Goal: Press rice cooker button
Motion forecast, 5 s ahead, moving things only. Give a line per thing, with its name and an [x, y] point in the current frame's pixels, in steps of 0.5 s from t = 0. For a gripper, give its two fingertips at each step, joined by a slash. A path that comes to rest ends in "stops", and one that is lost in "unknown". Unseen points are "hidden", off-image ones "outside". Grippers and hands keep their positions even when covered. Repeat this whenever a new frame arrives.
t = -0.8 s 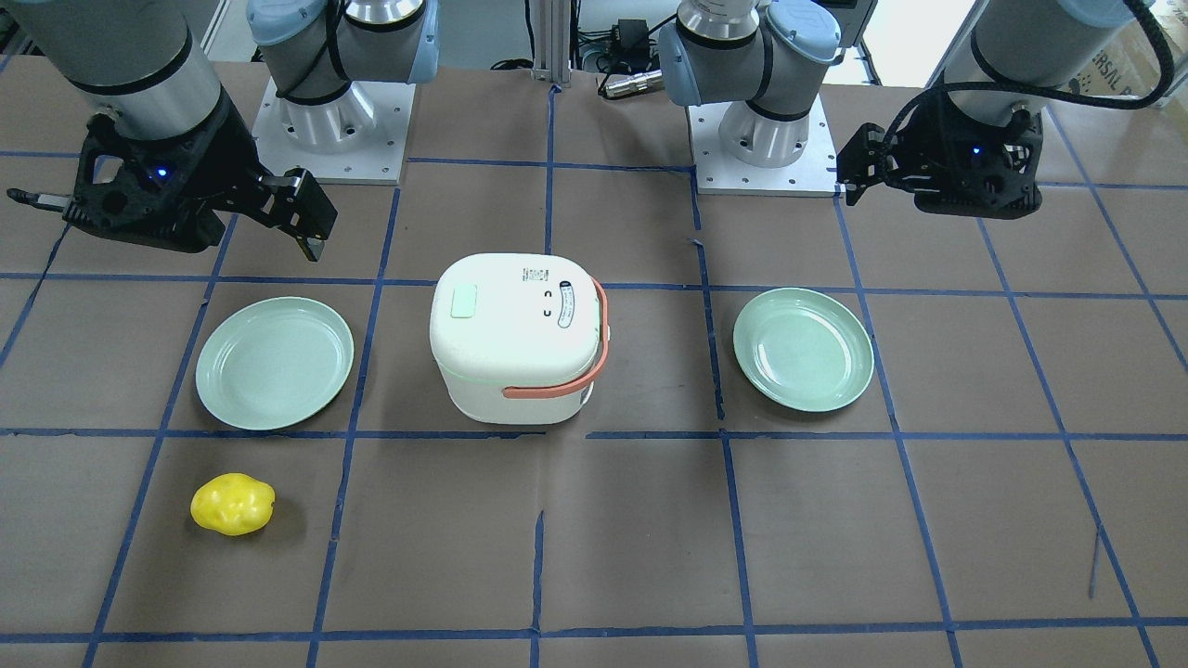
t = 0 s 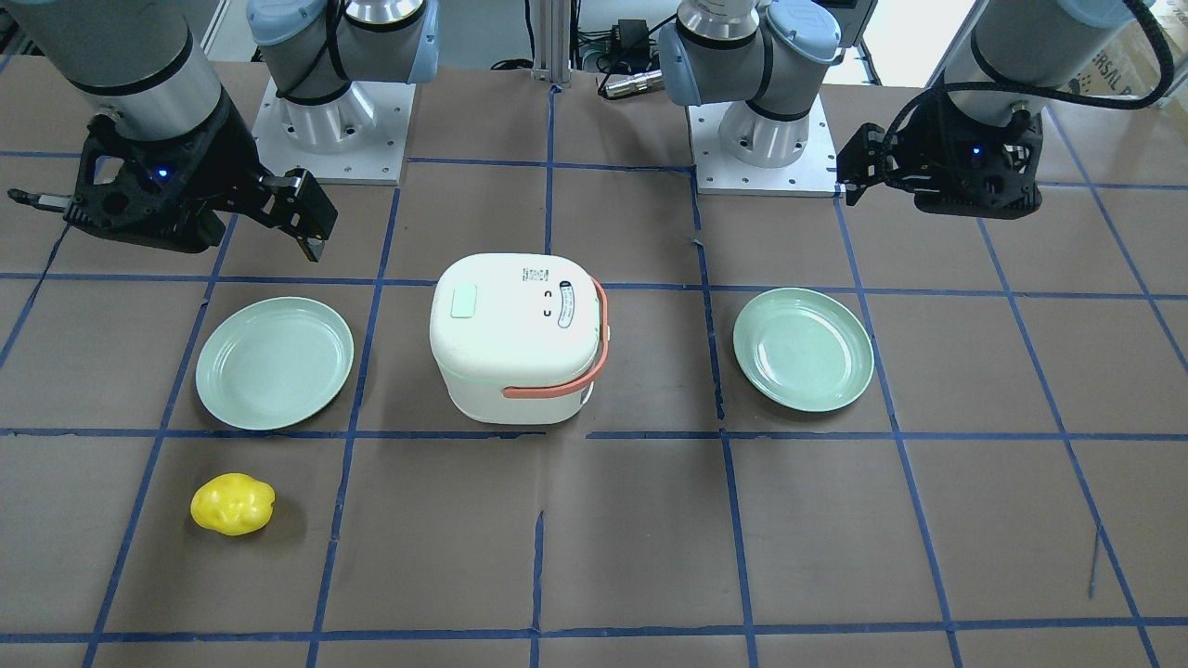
robot's right gripper: [314, 254]/[221, 241] [325, 251]/[233, 239] [355, 244]/[263, 233] [400, 244]/[309, 235] [370, 257]/[277, 252] [371, 260]/[279, 256] [370, 264]/[278, 260] [371, 265]/[279, 261] [422, 254]/[334, 248] [469, 262]/[427, 262] [465, 288]/[454, 288]

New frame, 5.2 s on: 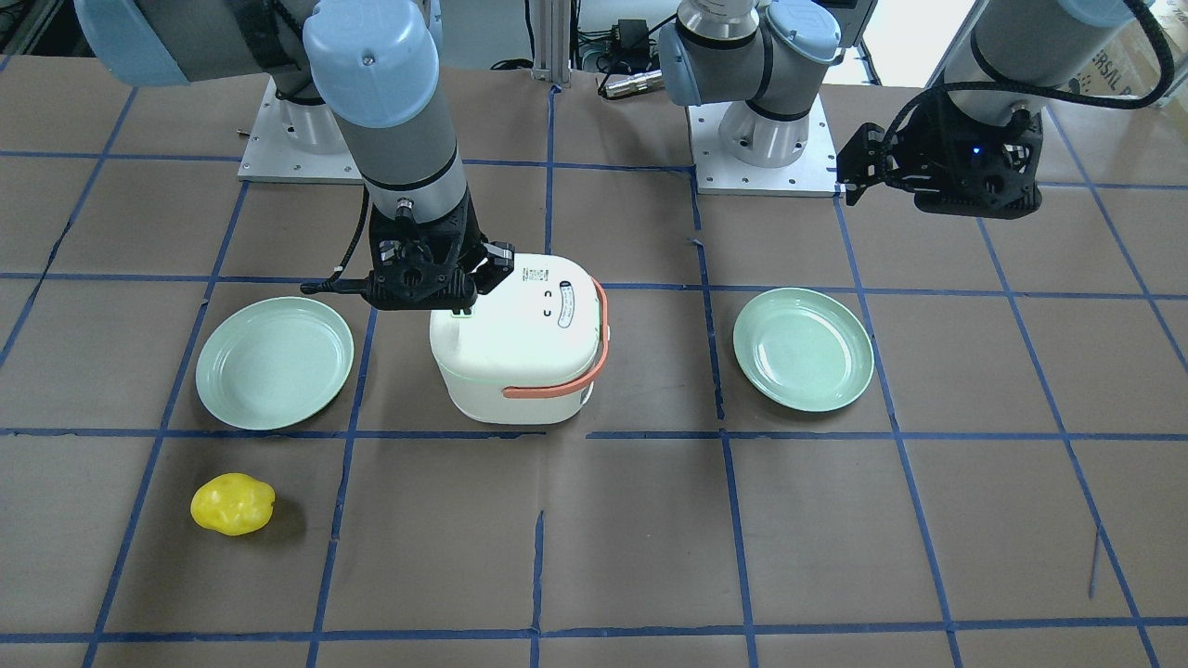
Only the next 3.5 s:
robot's right gripper: [466, 302]/[457, 303] [461, 309]/[458, 309] [459, 304]/[456, 304] [459, 303]/[456, 304] [462, 298]/[426, 298] [416, 298]/[319, 295] [360, 300]/[259, 298] [337, 287]/[234, 287]

